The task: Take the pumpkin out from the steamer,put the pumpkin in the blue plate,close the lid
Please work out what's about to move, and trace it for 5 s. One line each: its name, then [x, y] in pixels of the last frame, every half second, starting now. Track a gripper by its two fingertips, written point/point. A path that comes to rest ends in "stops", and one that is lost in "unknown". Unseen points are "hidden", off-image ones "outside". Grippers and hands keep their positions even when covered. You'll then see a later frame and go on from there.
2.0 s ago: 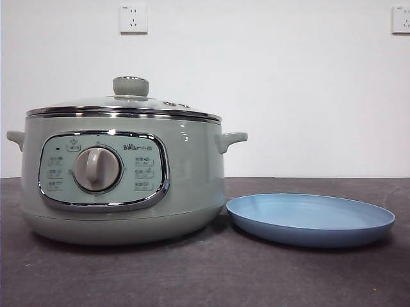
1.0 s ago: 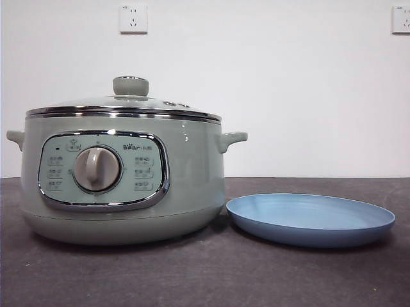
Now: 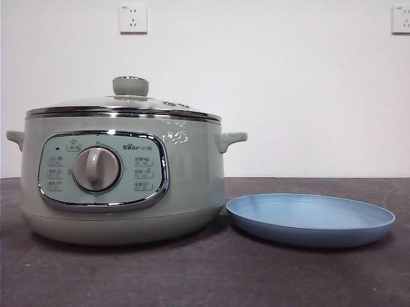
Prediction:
glass lid with knob: [124, 105] [124, 105] [124, 105] [124, 105] [124, 105] [124, 105] [124, 105] [124, 105] [123, 74] [116, 31] hidden
left gripper: outside outside outside outside [104, 55]/[144, 35] [111, 79]/[153, 66] [118, 94]/[154, 88] [120, 93]/[150, 90] [117, 57]/[146, 53] [109, 13]/[140, 7] outside
right gripper: outside outside outside outside [368, 0]/[396, 15] [368, 0]/[396, 15] [368, 0]/[396, 15] [368, 0]/[396, 15] [347, 0]/[377, 6] [263, 0]/[304, 18] [158, 17]/[212, 58]

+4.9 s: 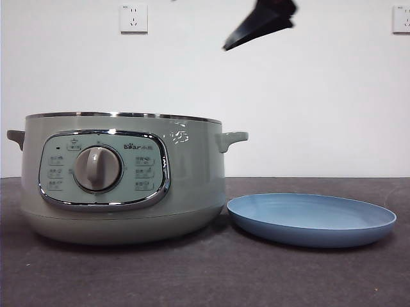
glass lid with knob: hidden hidden hidden hidden hidden hidden hidden hidden hidden [97, 14] [101, 35]
small orange pumpkin: hidden hidden hidden hidden [313, 58] [314, 131] [312, 193] [315, 199] [315, 203] stops
right gripper: [173, 0]/[225, 49] [100, 86]/[161, 93] [96, 174]/[163, 178] [125, 158]/[185, 159] [237, 94]/[294, 83] [283, 139]/[338, 124] [282, 198]/[337, 186] [284, 203]/[342, 193] [282, 175]/[341, 175] [311, 74]/[371, 85] [329, 21]/[390, 37]

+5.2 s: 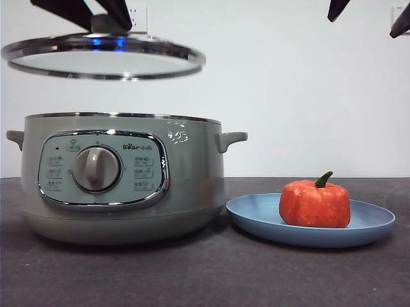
glass lid with knob: [104, 52] [119, 97] [125, 104] stops
left gripper: [99, 33]/[130, 29] [116, 82]/[146, 79] [120, 91]/[150, 89] [111, 81]/[151, 74] outside [17, 6]/[50, 18] [6, 20]/[39, 31] outside outside outside outside
right gripper: [331, 21]/[392, 37] [332, 19]/[393, 35] [332, 19]/[393, 35] [332, 19]/[393, 35] outside [360, 7]/[409, 10] stops

